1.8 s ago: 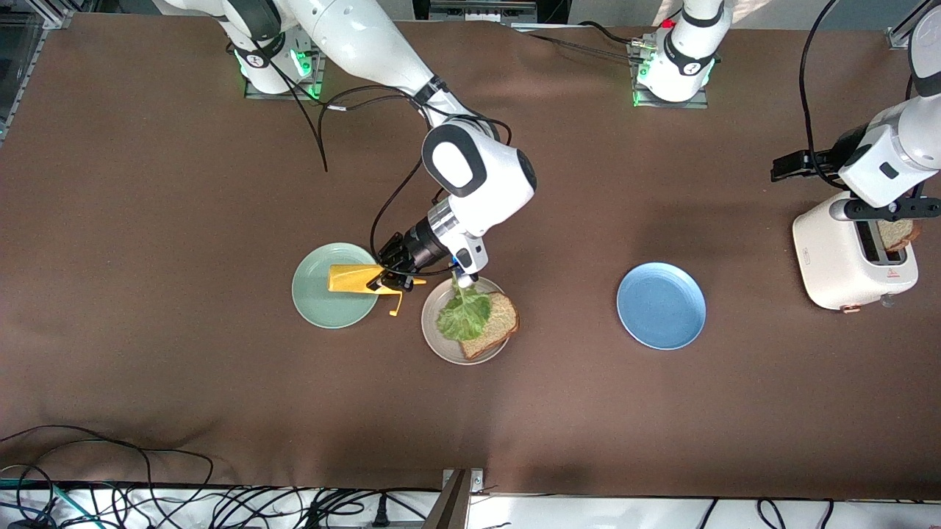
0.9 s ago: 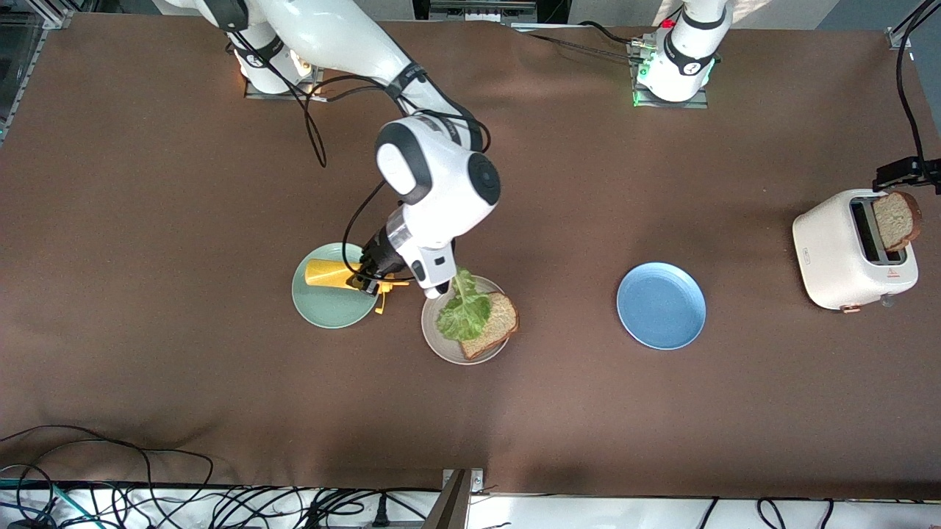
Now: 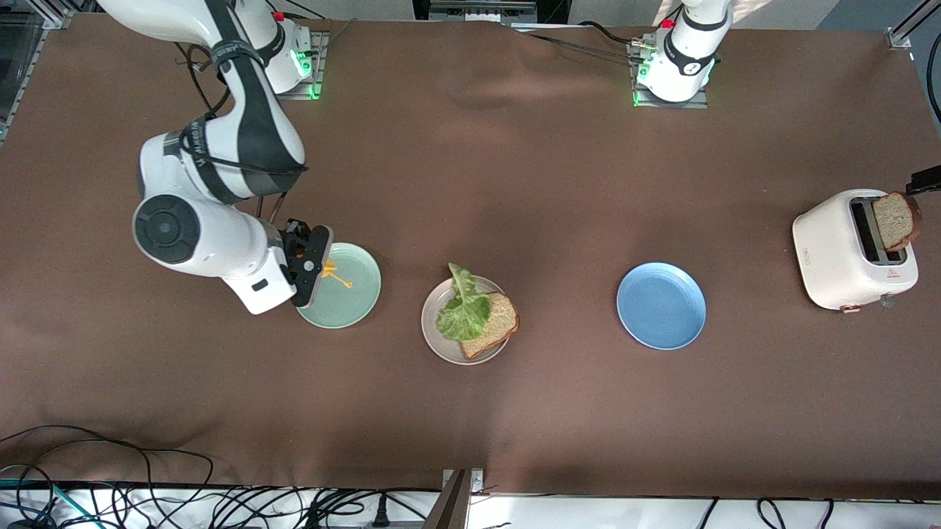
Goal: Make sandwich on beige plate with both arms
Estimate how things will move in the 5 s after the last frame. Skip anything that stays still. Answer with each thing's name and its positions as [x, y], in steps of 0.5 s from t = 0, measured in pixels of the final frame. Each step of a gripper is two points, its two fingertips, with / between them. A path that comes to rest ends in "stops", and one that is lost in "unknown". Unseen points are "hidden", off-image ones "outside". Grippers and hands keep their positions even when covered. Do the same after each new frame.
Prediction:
yellow mustard bottle: [304, 263] [276, 259] [250, 263] [246, 266] [252, 268] stops
slice of bread: [895, 222] [895, 222] [895, 222] [895, 222] [895, 222] [895, 222] [895, 222] [897, 221] [901, 219] [875, 221] [784, 235]
robot's left gripper: [911, 190]/outside [923, 192]/outside [928, 198]/outside [911, 212]/outside [899, 216]/outside [892, 221]/[936, 220] [889, 223]/[929, 223] [895, 223]/[909, 223] [917, 215]/[921, 216] [896, 215]/[900, 216] [794, 230]/[797, 230]
robot's right gripper: [305, 266]/[306, 263] [283, 259]/[283, 255] [252, 263]/[252, 259] [269, 268]/[269, 265] [270, 275]/[268, 259] [244, 287]/[241, 248] [193, 285]/[195, 243] [148, 271]/[165, 228] [121, 251]/[154, 215] [85, 194]/[139, 179] [82, 178]/[139, 181]

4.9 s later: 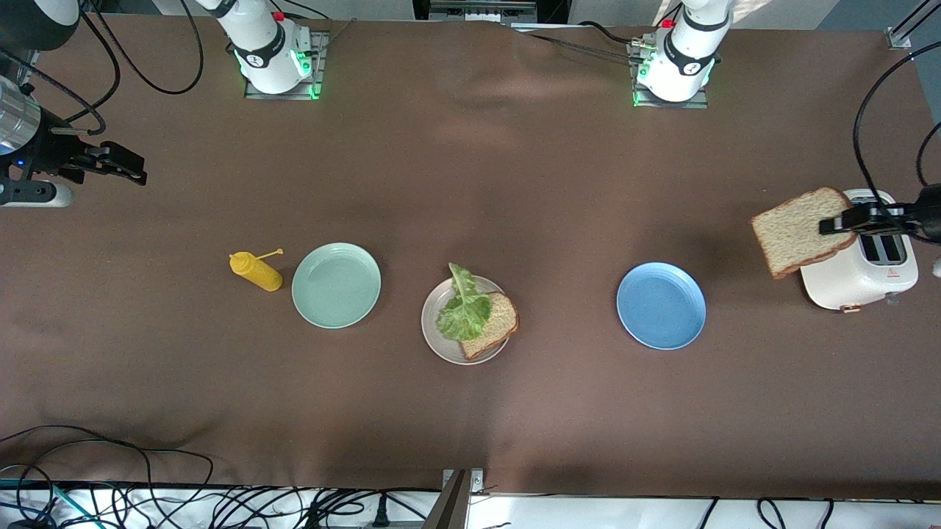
slice of bread: [803, 232] [705, 248] [613, 264] [535, 276] [484, 285] [455, 285] [451, 294] [456, 305] [455, 310] [463, 323] [466, 323]
robot's left gripper: [817, 227]/[820, 228] [733, 251]/[736, 252] [614, 255]/[617, 254] [524, 269]/[527, 268] [493, 287]/[496, 286] [452, 275]/[456, 274] [464, 295]/[467, 294] [460, 296]/[463, 296] [460, 305]/[463, 304] [468, 317]/[472, 316] [461, 321]/[485, 315]
robot's right gripper: [83, 178]/[141, 180] [74, 180]/[128, 185] [69, 182]/[125, 185] [63, 181]/[121, 185] stops

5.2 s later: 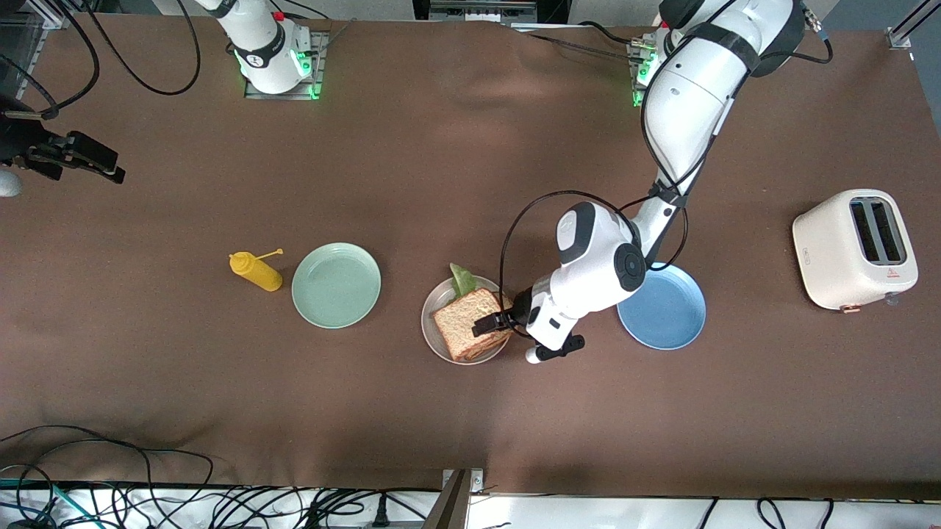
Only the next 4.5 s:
robot's left gripper: [474, 332]/[505, 324] [511, 337]/[545, 330] [602, 328]/[641, 319] [680, 300]/[723, 290] [741, 254]/[790, 250] [771, 196]/[824, 195] [780, 197]/[832, 194] [788, 196]/[841, 192] [796, 195]/[849, 192] [787, 194]/[843, 192]

